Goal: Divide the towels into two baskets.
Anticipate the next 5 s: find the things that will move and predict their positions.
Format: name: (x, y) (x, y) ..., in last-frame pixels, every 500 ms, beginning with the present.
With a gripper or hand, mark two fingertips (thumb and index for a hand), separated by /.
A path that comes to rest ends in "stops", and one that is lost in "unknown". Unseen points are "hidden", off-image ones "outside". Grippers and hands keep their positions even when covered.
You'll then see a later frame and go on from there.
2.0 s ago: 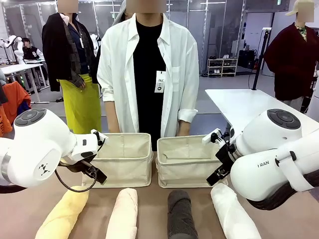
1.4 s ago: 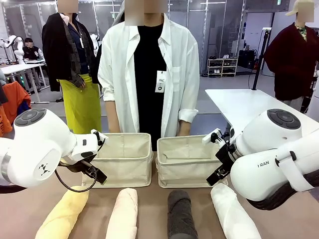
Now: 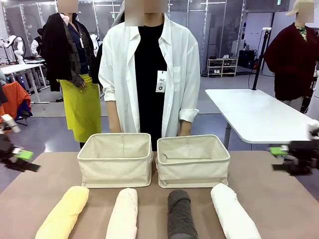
hand on the left: (121, 142)/(118, 150) (121, 142)/(118, 150) (123, 142)/(119, 149) (132, 137)/(129, 144) (137, 141)/(134, 148) (139, 141)/(135, 148) (134, 141)/(131, 148) (127, 141)/(124, 148) (122, 141)/(118, 148) stops
hand on the right: (177, 143)/(180, 151) (177, 143)/(180, 151) (177, 142)/(180, 150) (163, 132)/(163, 137) (181, 130)/(184, 138) (189, 135)/(195, 146) (187, 135)/(193, 145) (182, 134)/(189, 144) (179, 134)/(186, 143) stops
robot's left gripper: (34, 159)/(42, 169) outside outside stops
robot's right gripper: (268, 166)/(268, 150) outside outside outside outside outside outside (312, 167)/(298, 152) (272, 173)/(252, 168) (252, 191)/(229, 189) (247, 202)/(222, 200)

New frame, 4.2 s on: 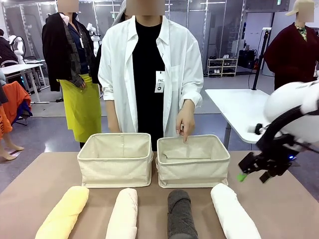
white rolled towel: (235, 215) (235, 215) (234, 215) (232, 216) (231, 216) (238, 197) (238, 173) (232, 169) (227, 164) (214, 148) (198, 136)
robot's right gripper: (262, 181)/(240, 178) (249, 196)/(226, 194) (245, 205)/(220, 204) (236, 215)/(216, 215) (228, 216)/(219, 216) (236, 200)/(226, 200) (226, 165)/(221, 170) (213, 168)/(216, 177) (214, 169)/(216, 177) (197, 141)/(199, 147) (186, 138)/(188, 143)

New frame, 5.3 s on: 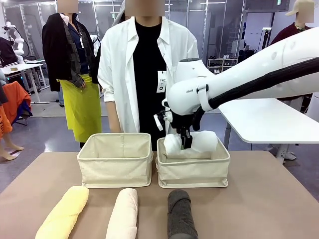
white rolled towel: (191, 143) (189, 147) (183, 158) stops
hand on the left: (121, 143)/(117, 150) (121, 143)/(118, 150) (122, 143)/(119, 150) (123, 143)/(119, 150) (123, 143)/(119, 150) (123, 143)/(120, 150) (123, 143)/(120, 150) (123, 143)/(119, 150) (122, 143)/(119, 150) (124, 143)/(121, 150) (127, 139)/(124, 147)
hand on the right: (176, 141)/(179, 149) (177, 143)/(179, 151) (177, 143)/(180, 151) (178, 143)/(180, 151) (178, 143)/(181, 151) (178, 143)/(181, 151) (178, 143)/(181, 151) (178, 142)/(181, 150) (178, 142)/(181, 150) (179, 142)/(182, 150) (183, 143)/(186, 151)
robot's right gripper: (182, 144)/(184, 149) (181, 142)/(184, 152) (181, 141)/(184, 154) (181, 140)/(185, 153) (181, 141)/(185, 154) (181, 139)/(184, 152) (199, 133)/(199, 143) (233, 147)/(228, 150) (280, 165)/(282, 155) outside outside

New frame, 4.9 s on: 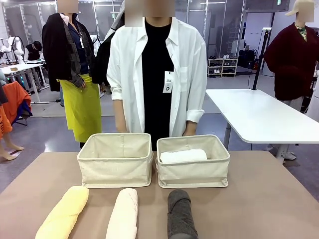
yellow rolled towel: (62, 217) (62, 217) (62, 217) (62, 217) (62, 217) (62, 217) (62, 217) (62, 217) (62, 217) (63, 217) (57, 212)
hand on the left: (128, 141)/(124, 148) (127, 131)/(123, 140) (127, 126)/(123, 136) (127, 129)/(121, 138) (125, 129)/(120, 140) (122, 130)/(119, 142) (120, 130)/(118, 143) stops
hand on the right: (181, 143)/(184, 151) (191, 143)/(193, 151) (197, 143)/(199, 150) (197, 143)/(199, 151) (191, 142)/(193, 150) (183, 141)/(186, 149) (180, 140)/(182, 148) stops
robot's left gripper: outside outside outside outside (10, 171)/(5, 176) (35, 194)/(25, 190) (59, 192)/(44, 190) (69, 200)/(51, 201) (77, 203)/(59, 204) (81, 212)/(67, 213) (79, 210)/(72, 211)

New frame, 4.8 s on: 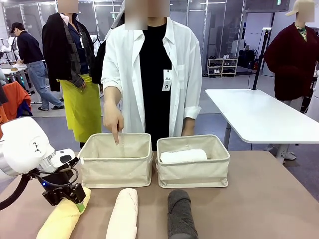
yellow rolled towel: (64, 217) (47, 205) (35, 192) (42, 176) (59, 161) (81, 146) (106, 134) (114, 139) (119, 147) (124, 154) (126, 157)
hand on the left: (120, 131)/(117, 145) (120, 130)/(117, 144) (120, 129)/(116, 143) (120, 130)/(116, 144) (121, 130)/(118, 144) (121, 129)/(118, 142) (119, 125)/(116, 136) (116, 127)/(114, 135) (117, 133)/(114, 141) (118, 140)/(115, 147) (119, 142)/(115, 150)
robot's left gripper: (80, 212)/(72, 213) (79, 198)/(71, 199) (56, 191)/(55, 185) (61, 184)/(66, 175) (63, 181)/(68, 172) (100, 150)/(104, 143) (121, 140)/(124, 134) (124, 146)/(128, 138) (122, 145)/(127, 135) stops

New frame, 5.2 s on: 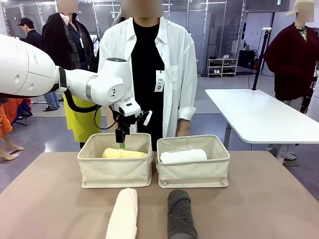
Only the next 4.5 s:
hand on the left: (119, 142)/(115, 150) (119, 142)/(115, 150) (119, 142)/(115, 150) (120, 142)/(116, 149) (122, 141)/(118, 148) (124, 131)/(120, 134) (131, 128)/(126, 137) (131, 129)/(125, 139) (122, 124)/(115, 135) (115, 123)/(110, 135)
hand on the right: (175, 141)/(178, 149) (175, 141)/(178, 149) (175, 141)/(178, 149) (176, 141)/(179, 149) (178, 142)/(180, 150) (187, 143)/(190, 151) (195, 142)/(197, 150) (196, 142)/(198, 150) (191, 143)/(193, 151) (178, 142)/(180, 150)
robot's left gripper: (123, 146)/(128, 134) (121, 142)/(125, 131) (99, 137)/(99, 134) (44, 153)/(50, 158) outside/(7, 179) outside/(6, 181) outside/(5, 181) outside/(5, 181) outside/(6, 181) (42, 171)/(39, 181)

